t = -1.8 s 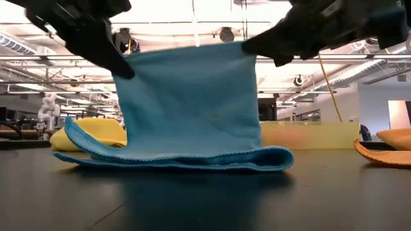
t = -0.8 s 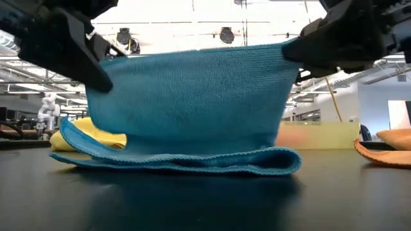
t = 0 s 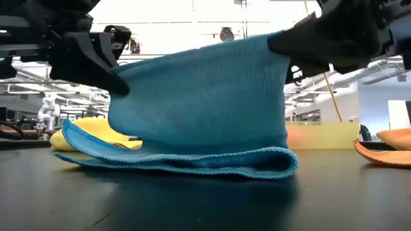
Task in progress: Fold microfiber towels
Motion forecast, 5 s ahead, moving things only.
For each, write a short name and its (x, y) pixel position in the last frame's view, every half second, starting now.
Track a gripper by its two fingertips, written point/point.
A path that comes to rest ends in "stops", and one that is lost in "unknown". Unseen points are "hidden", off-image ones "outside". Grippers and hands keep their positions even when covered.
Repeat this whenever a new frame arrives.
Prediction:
blue microfiber towel: (191, 114) (186, 141) (189, 145) (189, 149) (182, 153) (182, 153) (182, 153) (194, 151) (213, 149) (217, 149) (220, 149)
left gripper: (126, 92)/(127, 87) (95, 135)/(99, 131) (89, 145)/(96, 139) (93, 131)/(101, 124) (135, 92)/(138, 88) (162, 129)/(165, 126) (161, 136)/(165, 132) (157, 146)/(161, 143) (162, 142)/(165, 139) (163, 143)/(166, 140) (164, 144)/(167, 142)
right gripper: (268, 44)/(270, 41) (274, 123)/(274, 116) (284, 121)/(280, 113) (284, 108)/(278, 100) (266, 100)/(263, 94) (268, 127)/(266, 122) (264, 126)/(262, 121) (269, 140)/(267, 136) (256, 130)/(256, 126) (258, 137)/(257, 133) (260, 143)/(258, 140)

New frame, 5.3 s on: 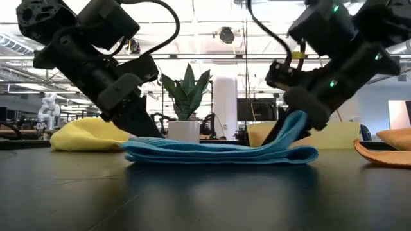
blue microfiber towel: (222, 149) (223, 149) (223, 150) (219, 150) (216, 151) (225, 152) (228, 153) (233, 154) (236, 155) stops
left gripper: (164, 145)/(168, 142) (166, 145)/(169, 143) (167, 146)/(170, 143) (163, 145)/(166, 143) (159, 145)/(163, 143) (162, 132)/(165, 128) (147, 150)/(155, 147) (139, 136)/(145, 133) (143, 149)/(153, 145) (153, 133)/(160, 129) (171, 129)/(177, 126)
right gripper: (261, 148)/(259, 144) (264, 142)/(262, 138) (269, 137)/(266, 134) (277, 141)/(275, 137) (286, 144)/(283, 140) (301, 123)/(295, 115) (278, 143)/(275, 138) (311, 144)/(308, 139) (284, 138)/(281, 133) (267, 127)/(263, 122) (251, 129)/(231, 121)

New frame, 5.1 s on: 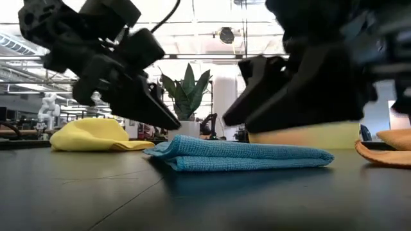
blue microfiber towel: (238, 155) (235, 149) (231, 118) (235, 103) (225, 119) (218, 128) (218, 132) (217, 136) (219, 140) (222, 143) (222, 144)
left gripper: (175, 130)/(180, 126) (170, 147)/(175, 143) (162, 150)/(168, 147) (162, 152)/(167, 149) (159, 147)/(164, 143) (153, 133)/(157, 129) (155, 142)/(159, 138) (157, 151)/(162, 147) (159, 155)/(163, 151) stops
right gripper: (248, 130)/(224, 121) (231, 158)/(219, 135) (220, 101)/(223, 94) (215, 55)/(218, 51) (201, 83)/(203, 79) (195, 105)/(195, 100) (194, 115)/(193, 111) (193, 126)/(191, 122) (196, 127)/(194, 121) (205, 124)/(202, 117) (219, 131)/(216, 127)

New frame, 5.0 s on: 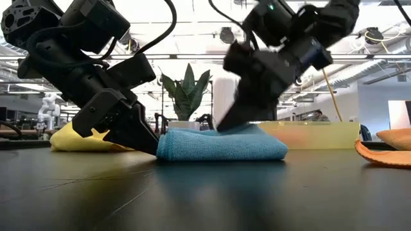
blue microfiber towel: (222, 144) (222, 144) (222, 145) (222, 145) (221, 144) (221, 144) (222, 146) (229, 146) (229, 146) (227, 145) (248, 122)
left gripper: (160, 155)/(164, 151) (161, 152)/(165, 148) (163, 148)/(166, 144) (165, 146)/(168, 141) (172, 147)/(176, 142) (177, 143)/(181, 139) (179, 132)/(183, 128) (173, 129)/(177, 125) (189, 137)/(193, 134) (180, 150)/(184, 146) (172, 144)/(176, 140)
right gripper: (219, 131)/(216, 127) (207, 133)/(204, 130) (195, 136)/(192, 132) (192, 138)/(190, 134) (228, 138)/(226, 135) (246, 136)/(244, 132) (238, 128)/(235, 124) (242, 121)/(240, 117) (215, 119)/(205, 117) (232, 157)/(211, 135) (246, 124)/(233, 109)

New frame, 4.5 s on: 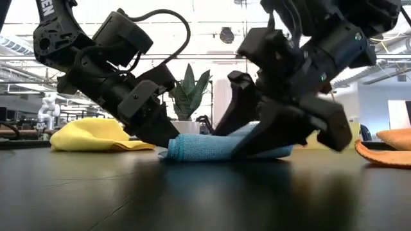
blue microfiber towel: (227, 145) (248, 122) (268, 99) (286, 88) (291, 123) (293, 130) (297, 131) (303, 129) (301, 134) stops
translucent yellow plastic bin: (304, 135) (304, 135) (304, 135) (304, 135) (304, 135) (304, 135) (304, 134) (315, 130) (317, 135) stops
left gripper: (180, 150)/(184, 146) (172, 144)/(176, 140) (164, 139)/(167, 135) (158, 134)/(161, 131) (162, 133)/(164, 130) stops
right gripper: (232, 157)/(211, 135) (246, 124)/(233, 109) (260, 92)/(255, 83) (272, 75)/(273, 70) (276, 117)/(275, 113) (280, 126)/(277, 122) (284, 126)/(281, 120) (294, 127)/(286, 122) (289, 116)/(283, 108) (287, 110)/(282, 102) (287, 110)/(282, 102)

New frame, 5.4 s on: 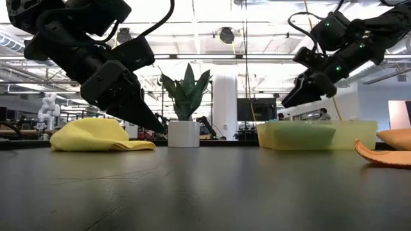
blue microfiber towel: (301, 134) (301, 134) (308, 138) stops
left gripper: (162, 133)/(164, 130) (166, 126)/(169, 122) (166, 126)/(169, 122) (166, 126)/(169, 122) (165, 128)/(168, 124) (164, 129)/(167, 126) (163, 128)/(167, 125) (163, 127)/(167, 123) (164, 126)/(168, 122) (166, 123)/(170, 119) (171, 117)/(175, 114)
right gripper: (284, 107)/(282, 103) (275, 124)/(274, 121) (284, 131)/(282, 128) (290, 137)/(288, 134) (292, 122)/(290, 119) (307, 118)/(305, 116) (308, 123)/(306, 120) (296, 89)/(294, 86) (312, 76)/(307, 59) (336, 96)/(321, 59) (318, 96)/(295, 62)

